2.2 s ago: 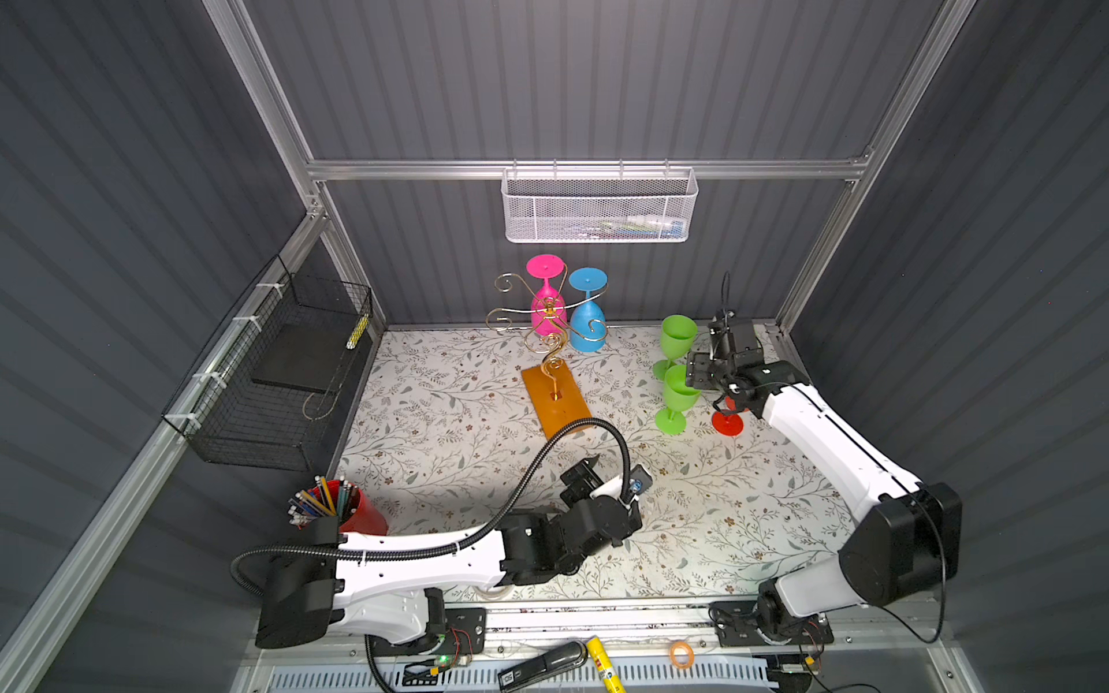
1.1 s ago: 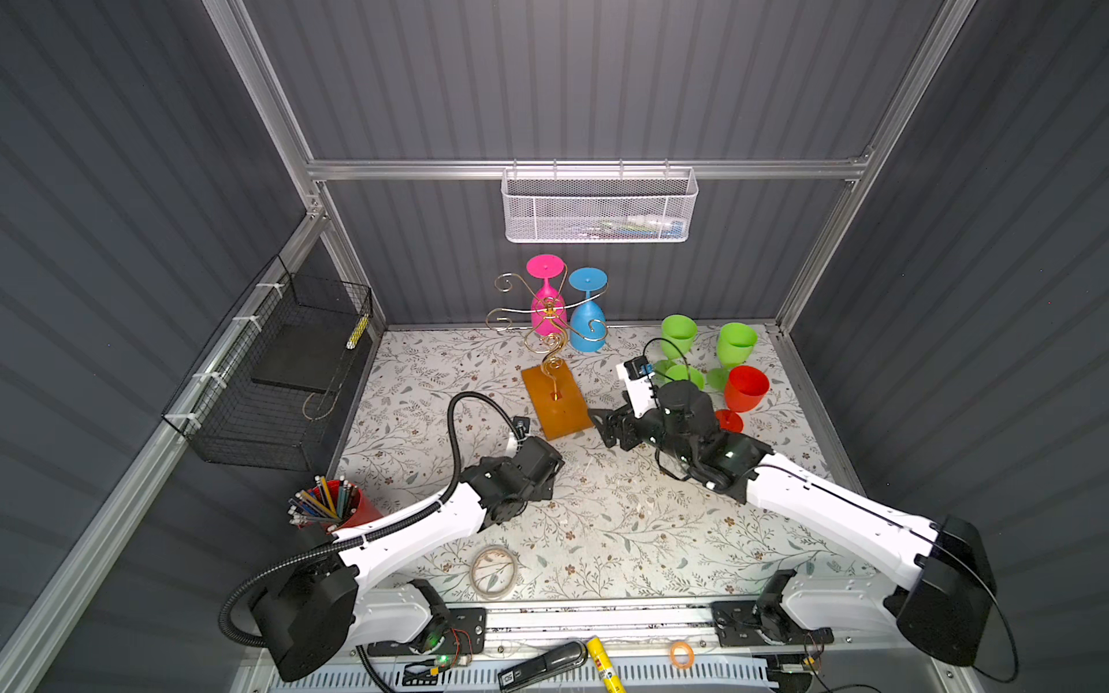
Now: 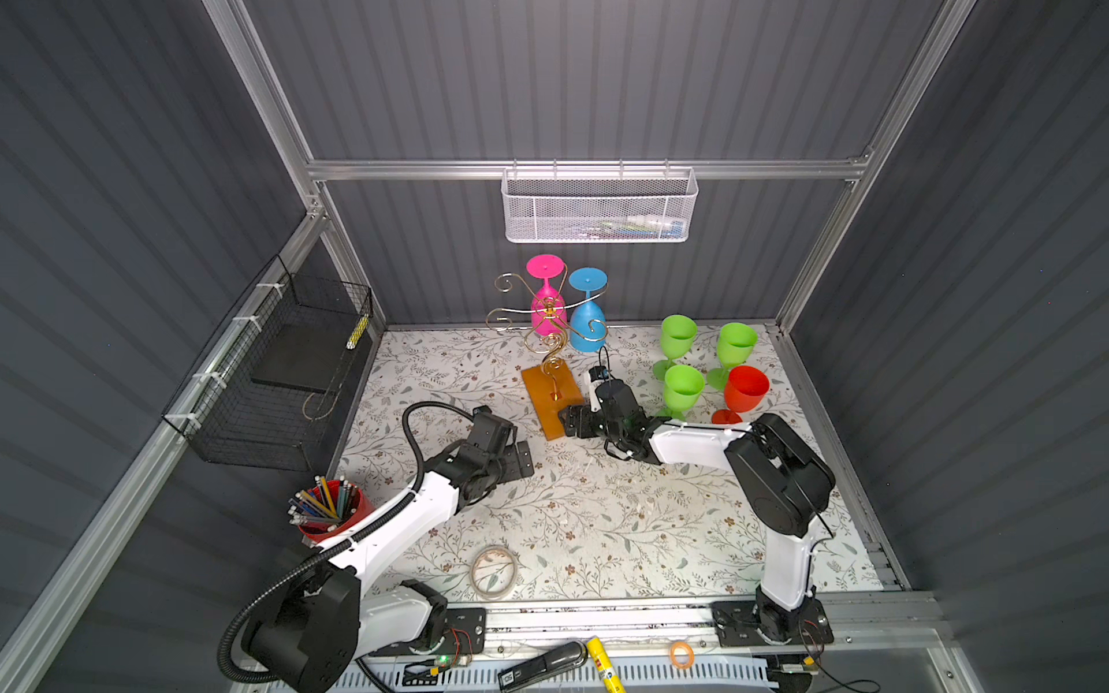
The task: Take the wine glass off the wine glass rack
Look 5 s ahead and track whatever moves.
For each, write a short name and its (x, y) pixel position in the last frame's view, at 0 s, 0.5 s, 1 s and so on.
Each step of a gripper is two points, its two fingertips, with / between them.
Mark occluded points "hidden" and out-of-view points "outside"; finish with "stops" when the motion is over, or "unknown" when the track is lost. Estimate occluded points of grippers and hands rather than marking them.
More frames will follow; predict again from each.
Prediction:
blue wine glass: (587, 314) (587, 314) (587, 314) (587, 314) (586, 315) (572, 329) stops
gold wire rack with wooden base: (553, 367) (553, 367) (553, 367) (553, 367) (547, 367) (531, 367) stops
left gripper: (525, 442)/(532, 473) (525, 440)/(532, 473) (522, 437)/(530, 470) (519, 437)/(527, 468) (515, 435)/(525, 466) (506, 436)/(518, 465) (511, 437)/(522, 464) (533, 441)/(541, 470) (566, 442)/(569, 470) (589, 435)/(589, 461) (588, 430)/(587, 458)
right gripper: (560, 411)/(568, 435) (558, 409)/(565, 431) (546, 414)/(553, 437) (570, 405)/(572, 428) (561, 413)/(563, 435) (532, 419)/(536, 439) (533, 433)/(541, 455) (548, 446)/(559, 473) (577, 446)/(588, 481) (605, 444)/(617, 483) (611, 446)/(623, 488)

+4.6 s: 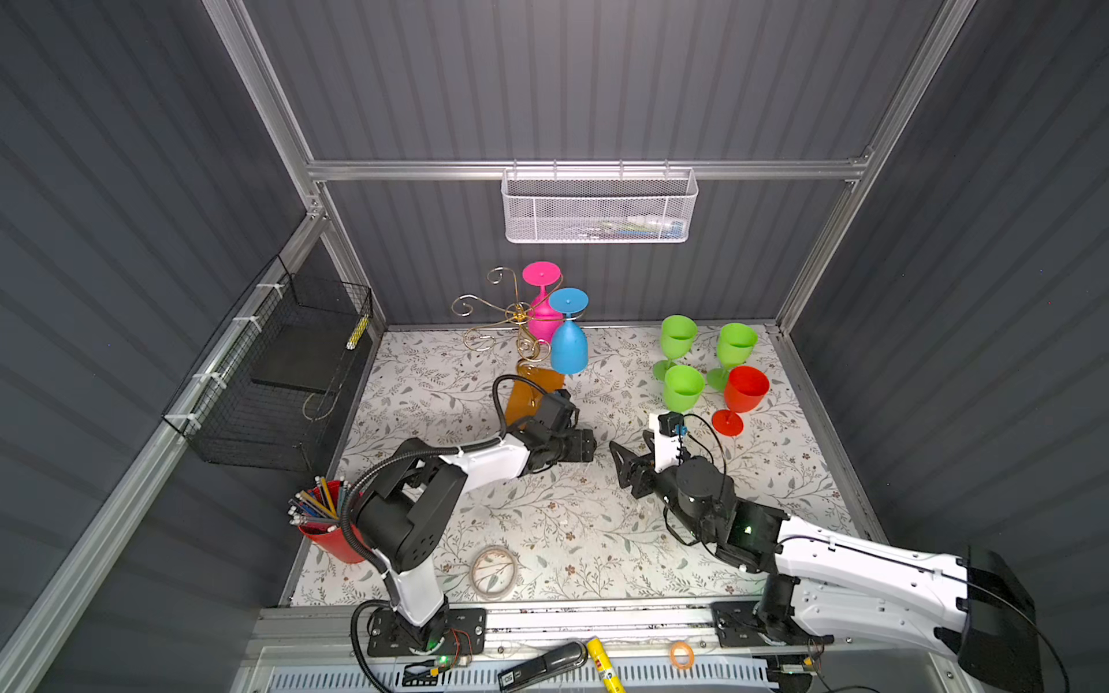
blue wine glass: (568, 333) (568, 333) (551, 340) stops
gold wire rack with wooden base: (527, 367) (527, 367) (513, 366) (507, 366) stops
left gripper: (593, 433)/(593, 459) (587, 430)/(586, 457) (563, 425)/(562, 452) (542, 429)/(543, 457) (525, 438)/(527, 467) (537, 450)/(535, 483) (543, 435)/(535, 474) (545, 418)/(533, 459) (545, 409)/(532, 448) (535, 404)/(524, 443) (524, 400)/(516, 438)
right gripper: (610, 444)/(622, 483) (612, 447)/(624, 489) (592, 422)/(606, 463) (579, 382)/(595, 415) (570, 332)/(587, 354) (561, 314)/(577, 336) (560, 309)/(575, 331) (552, 307)/(566, 326) (549, 307)/(561, 323) stops

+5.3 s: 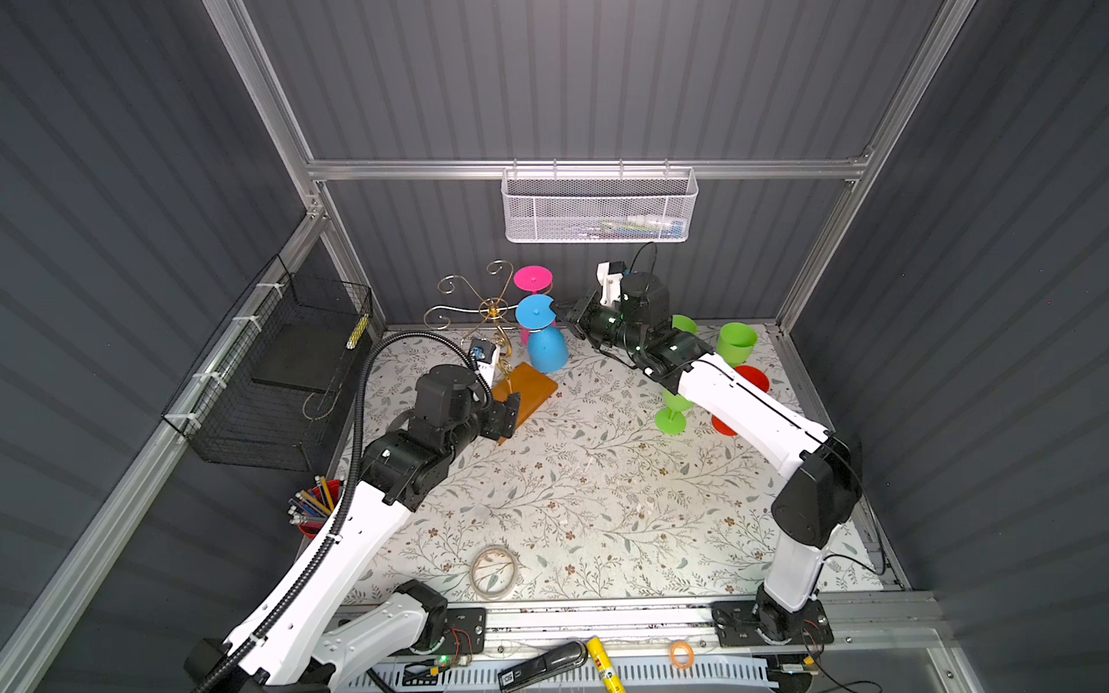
blue wine glass: (544, 336) (537, 337) (530, 337) (527, 336) (540, 326) (557, 325) (576, 343) (593, 371) (604, 398) (595, 419) (577, 428)
left gripper: (518, 397)/(511, 435) (518, 397)/(511, 435) (518, 397)/(510, 436) (518, 397)/(509, 437) (519, 398)/(511, 437) (521, 400)/(512, 439) (524, 401)/(514, 441) (527, 403)/(516, 443) (528, 404)/(518, 444) (524, 407)/(520, 444) (518, 419)/(518, 449)
right gripper: (549, 307)/(556, 317) (542, 306)/(548, 316) (534, 305)/(540, 316) (530, 303)/(535, 314) (545, 296)/(550, 306) (565, 298)/(569, 307) (585, 316)/(588, 325) (602, 346)/(605, 354) (611, 379)/(614, 388) (595, 416)/(599, 424) (563, 454)/(568, 463)

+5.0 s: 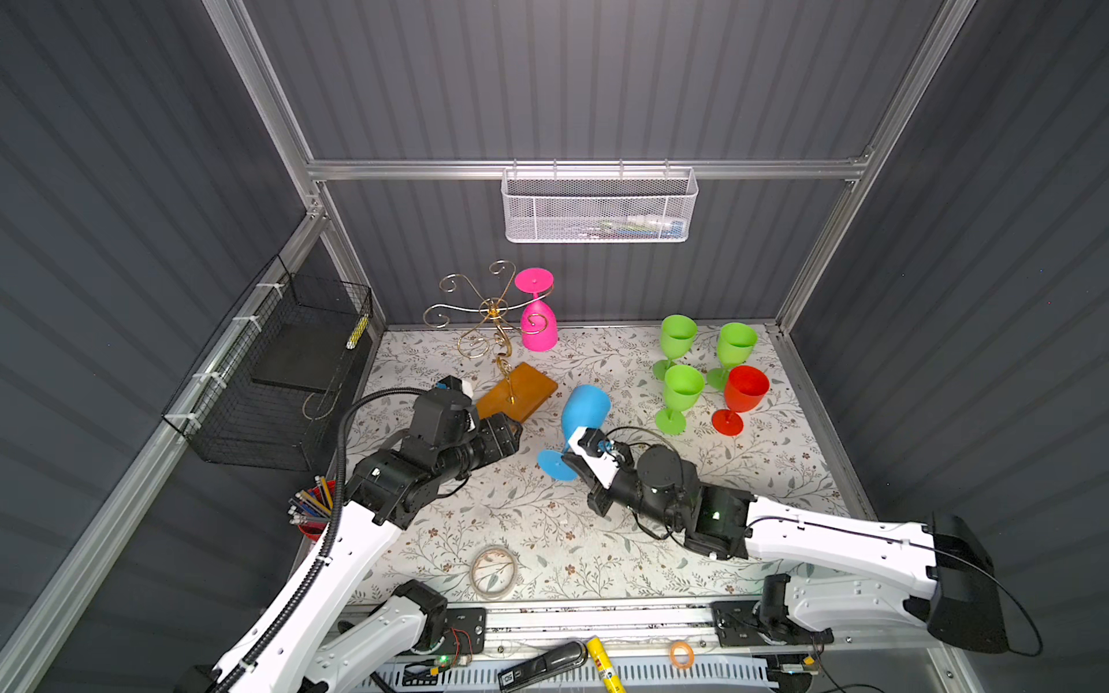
blue wine glass: (577, 428) (563, 421) (549, 422) (539, 424) (539, 427) (549, 438) (555, 444) (560, 448) (561, 448) stops
left gripper: (518, 419)/(518, 449) (509, 438)/(515, 456) (512, 453)/(511, 470) (512, 465)/(509, 480) (513, 469)/(508, 484) (513, 475)/(509, 485) (516, 471)/(513, 482) (522, 467)/(518, 477) (528, 463)/(522, 473) stops
right gripper: (563, 454)/(568, 463) (539, 468)/(546, 475) (527, 473)/(535, 479) (518, 479)/(528, 482) (516, 482)/(530, 484) (525, 471)/(539, 497) (565, 460)/(585, 481) (583, 451)/(606, 454) (576, 445)/(596, 430) (568, 442)/(588, 427) (567, 437)/(586, 423)

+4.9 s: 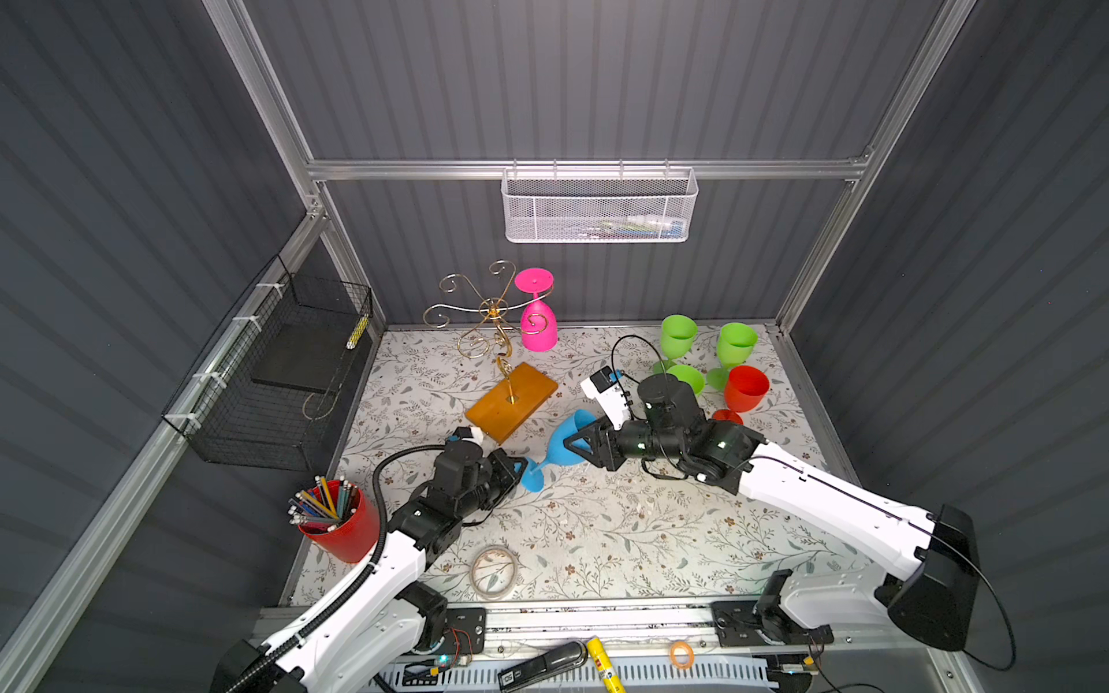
blue wine glass: (561, 445) (581, 424) (600, 403) (614, 377) (620, 354) stops
left gripper: (529, 461)/(523, 471) (525, 454)/(527, 467) (521, 446)/(530, 463) (518, 439)/(532, 460) (519, 434)/(532, 457) (522, 433)/(534, 456) (520, 431)/(534, 456) (513, 427)/(526, 454) (503, 411)/(513, 444) stops
right gripper: (565, 442)/(584, 426) (577, 418)/(593, 412) (589, 395)/(601, 397) (599, 368)/(610, 375) (606, 345)/(617, 350) (609, 344)/(620, 351) (607, 338)/(619, 351) (608, 329)/(619, 347) (594, 328)/(606, 350) (564, 301)/(578, 324) (551, 273)/(565, 293)

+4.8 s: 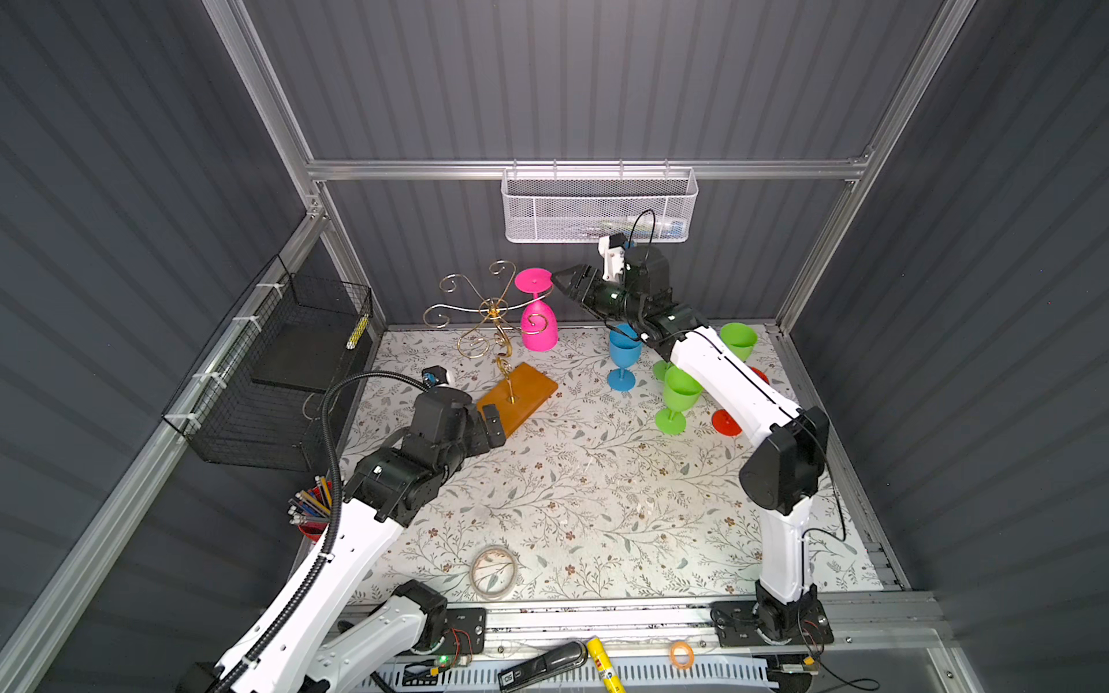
pink wine glass: (537, 312) (537, 312) (537, 312) (537, 312) (537, 312) (537, 312) (539, 312) (536, 315) (530, 322) (523, 331) (523, 335)
gold wire rack with wooden base: (504, 366) (504, 366) (504, 366) (504, 366) (504, 366) (504, 366) (504, 366) (497, 368) (485, 376) (478, 380) (477, 383)
left gripper: (496, 405)/(506, 442) (499, 405)/(506, 444) (501, 390)/(508, 426) (483, 357)/(497, 386) (461, 332)/(480, 358) (464, 322)/(483, 338) (477, 334)/(485, 341) (469, 334)/(477, 341) (458, 341)/(464, 348) (449, 351)/(453, 360) (447, 356)/(450, 365)
right gripper: (553, 275)/(567, 296) (548, 269)/(561, 288) (554, 281)/(568, 300) (579, 295)/(594, 317) (585, 299)/(600, 323) (589, 303)/(603, 327) (589, 305)/(603, 331) (591, 305)/(604, 331) (584, 310)/(595, 335) (575, 310)/(587, 336) (572, 309)/(584, 336)

